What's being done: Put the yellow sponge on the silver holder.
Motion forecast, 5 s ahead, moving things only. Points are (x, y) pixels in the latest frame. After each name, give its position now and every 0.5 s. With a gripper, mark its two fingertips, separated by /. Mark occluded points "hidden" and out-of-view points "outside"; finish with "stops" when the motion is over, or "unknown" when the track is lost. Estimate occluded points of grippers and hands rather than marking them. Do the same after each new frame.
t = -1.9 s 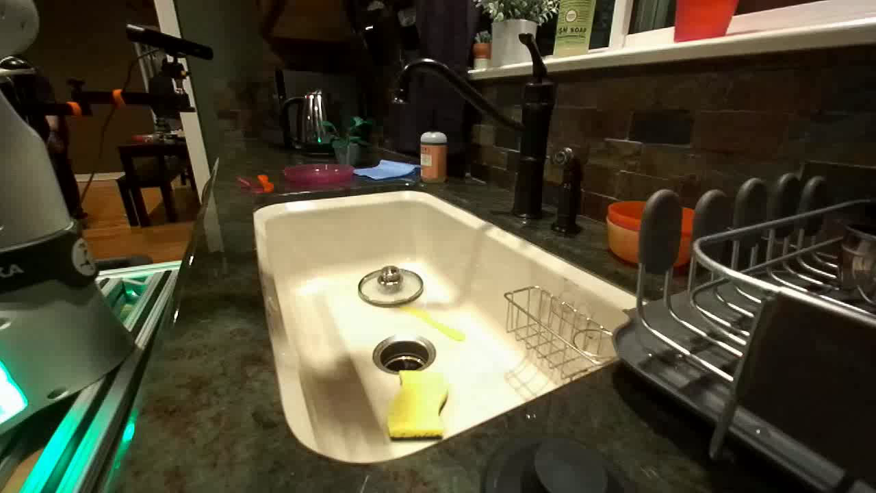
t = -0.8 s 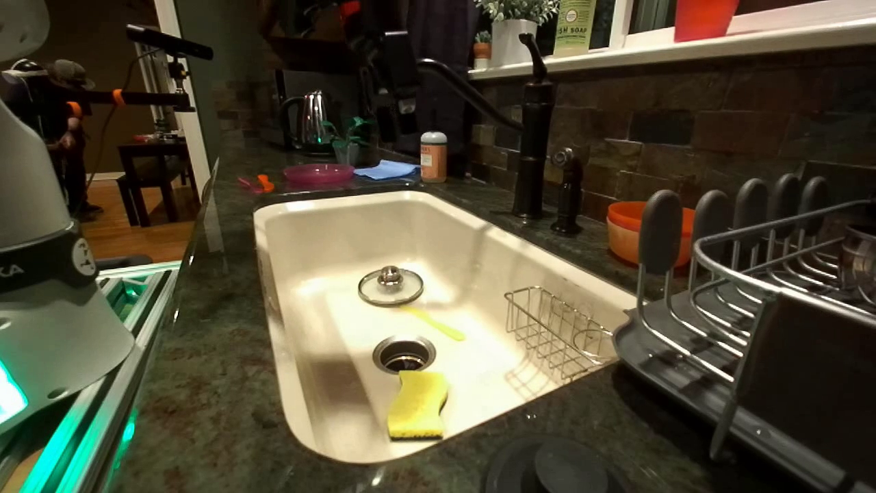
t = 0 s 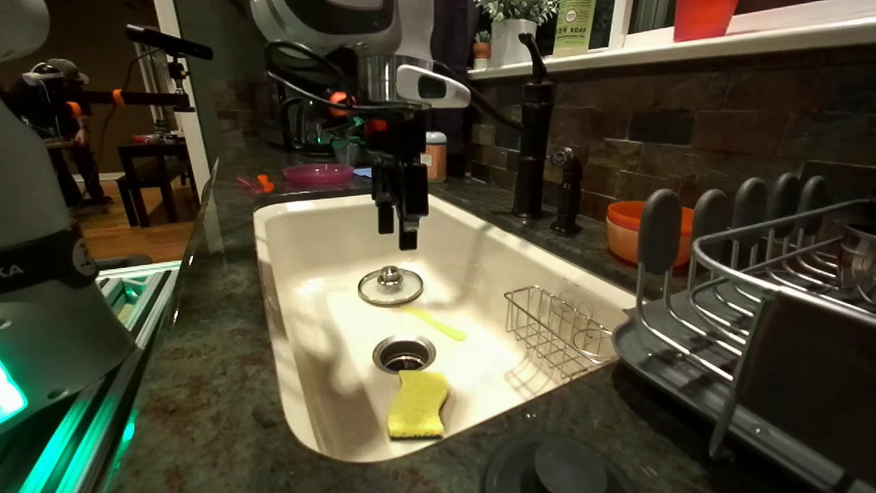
yellow sponge: (418, 405) (418, 405) (418, 405) (418, 405) (418, 405) (418, 405) (418, 405) (418, 405) (421, 402) (432, 403) (445, 389)
gripper: (409, 248)/(387, 234) (417, 312)/(392, 288) (415, 325)/(393, 299) (411, 351)/(392, 325) (412, 373)/(392, 350) (431, 377)/(410, 356) (437, 387)/(419, 363) (443, 389)/(429, 368) (445, 389)/(437, 375) (451, 385)/(449, 382) (464, 373)/(463, 371)

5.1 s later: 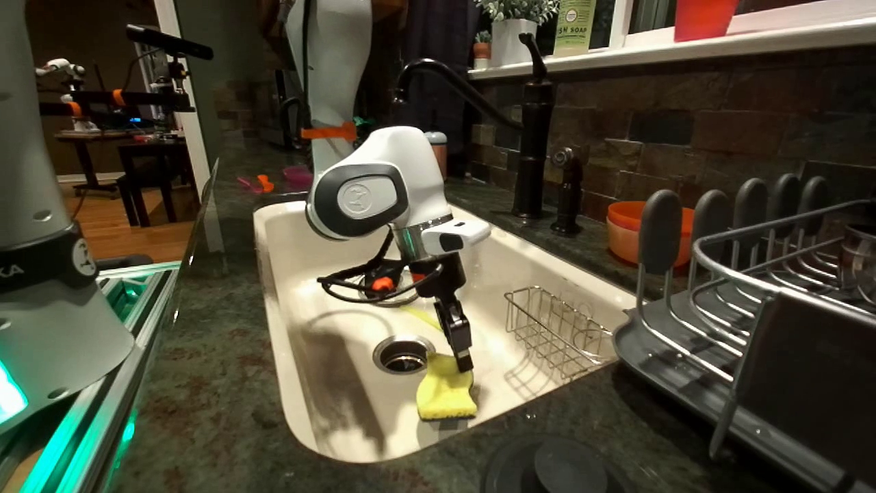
yellow sponge: (446, 388) (464, 327) (482, 266) (507, 231) (521, 229) (525, 227) (531, 229) (540, 235) (549, 242) (555, 248) (561, 254)
gripper: (465, 368)/(463, 365) (471, 312)/(470, 310) (488, 249)/(486, 249) (511, 211)/(508, 211) (522, 205)/(520, 206) (522, 203)/(520, 203) (533, 200)/(530, 199) (540, 200)/(537, 199) (550, 208)/(547, 206) (562, 211)/(559, 209) (563, 217)/(560, 215)

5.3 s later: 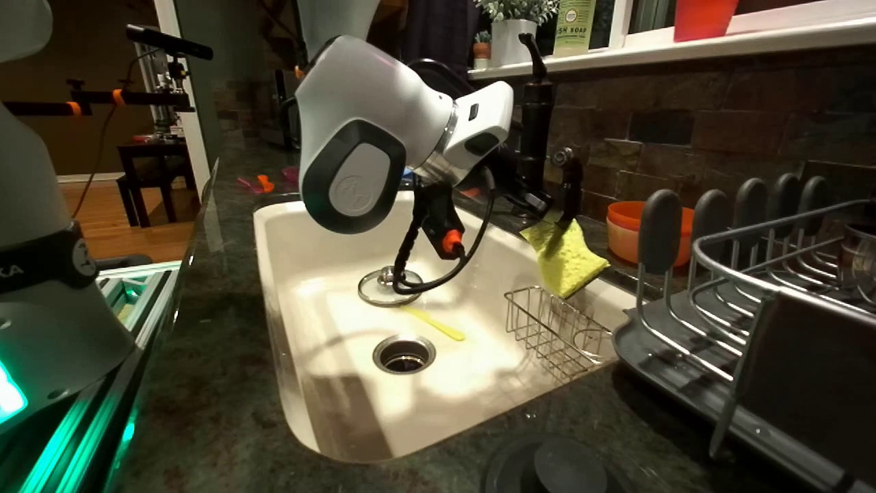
yellow sponge: (564, 257) (565, 260) (565, 262) (550, 291) (539, 314) stops
gripper: (566, 221)/(562, 219) (567, 224)/(563, 222) (565, 226)/(562, 224) (567, 227)/(556, 221) (574, 225)/(543, 208) (575, 202)/(539, 190) (554, 227)/(518, 221) (517, 283)/(479, 268) (491, 297)/(455, 284) (489, 275)/(454, 270) (503, 204)/(471, 211)

